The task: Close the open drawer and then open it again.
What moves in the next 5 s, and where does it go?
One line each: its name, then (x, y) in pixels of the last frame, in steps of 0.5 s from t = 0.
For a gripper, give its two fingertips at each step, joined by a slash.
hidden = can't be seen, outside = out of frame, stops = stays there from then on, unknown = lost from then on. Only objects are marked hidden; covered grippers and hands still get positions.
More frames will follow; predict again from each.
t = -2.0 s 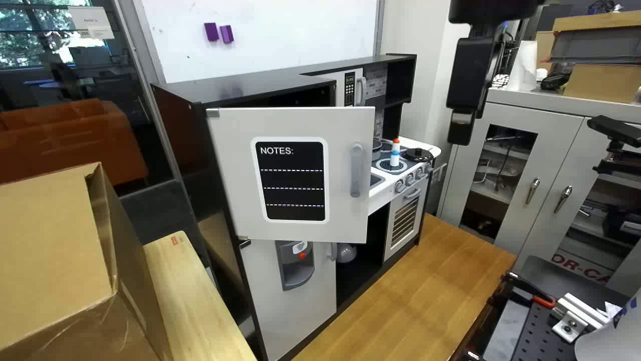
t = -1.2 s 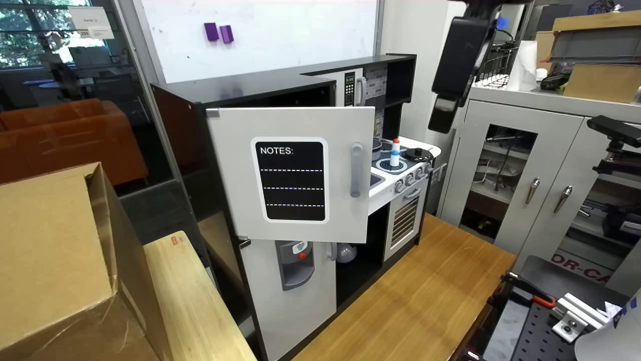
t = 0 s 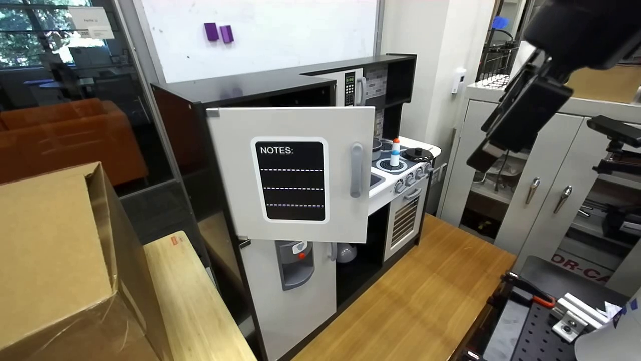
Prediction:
gripper: (486, 130)/(475, 163) (485, 131)/(475, 164) (480, 121)/(469, 152) (486, 136)/(477, 168) (490, 139)/(483, 171) (490, 139)/(483, 171) (484, 138)/(476, 170) (429, 140)/(414, 170) (414, 145)/(397, 173) (395, 149)/(375, 175) (387, 150)/(366, 175)

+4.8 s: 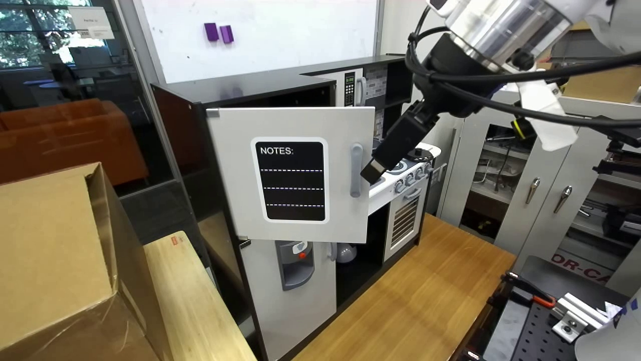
gripper: (389, 150)/(369, 176) (381, 153)/(360, 178) (374, 156)/(351, 180) (373, 164)/(350, 187) (365, 165)/(341, 187) (366, 171)/(342, 194) (366, 171)/(343, 193) (364, 169)/(339, 191) (360, 176)/(342, 191) (360, 186)/(356, 190) (361, 186)/(358, 189)

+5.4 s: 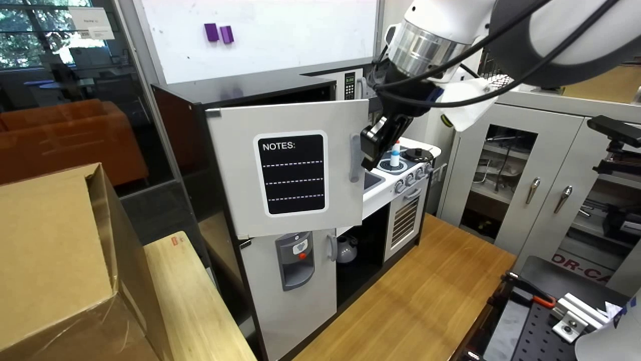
gripper: (369, 165)/(366, 168) (378, 123)/(374, 125) (385, 118)/(380, 121) (393, 117)/(381, 122) (393, 117)/(381, 123) (395, 122)/(371, 134) (376, 129)/(349, 143) (371, 138)/(343, 152) (371, 141)/(344, 156) stops

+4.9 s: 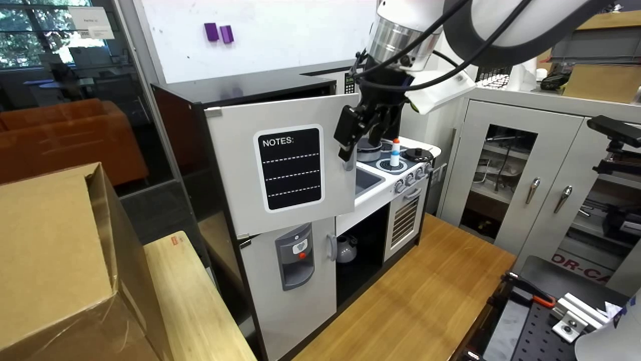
grey toy fridge door with notes chalkboard: (288, 161) (288, 161) (286, 160) (284, 158) (281, 157) (279, 156) stops
gripper: (371, 143)/(345, 157) (358, 152)/(344, 159) (352, 151)/(339, 158) (349, 147)/(342, 151) (341, 136)/(341, 136) (340, 130)/(339, 130) (339, 122)/(339, 122) (333, 118)/(333, 118) (336, 109)/(327, 113) stops

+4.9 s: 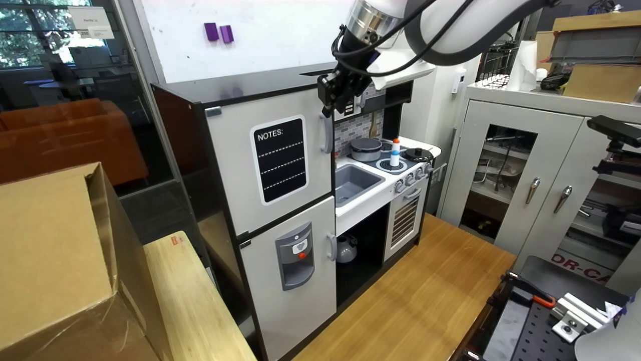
gripper: (338, 109)/(326, 114) (349, 100)/(323, 109) (374, 93)/(345, 104) (394, 93)/(364, 104) (405, 96)/(374, 106) (408, 97)/(375, 107) (408, 97)/(375, 107) (392, 95)/(361, 104) (362, 107)/(333, 118) (349, 117)/(322, 129) (348, 118)/(321, 131)

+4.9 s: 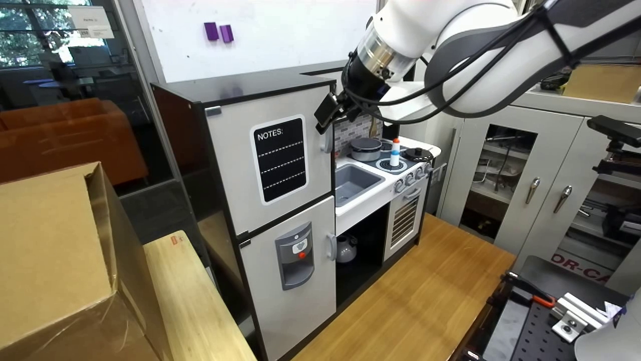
gripper: (348, 118)/(321, 130) (347, 118)/(321, 130) (344, 118)/(321, 131) (345, 121)/(323, 135) (335, 119)/(314, 135) (335, 119)/(314, 135) (335, 123)/(314, 140) (337, 125)/(316, 143) (336, 124)/(315, 143) (331, 135)/(318, 146) (331, 139)/(321, 146)

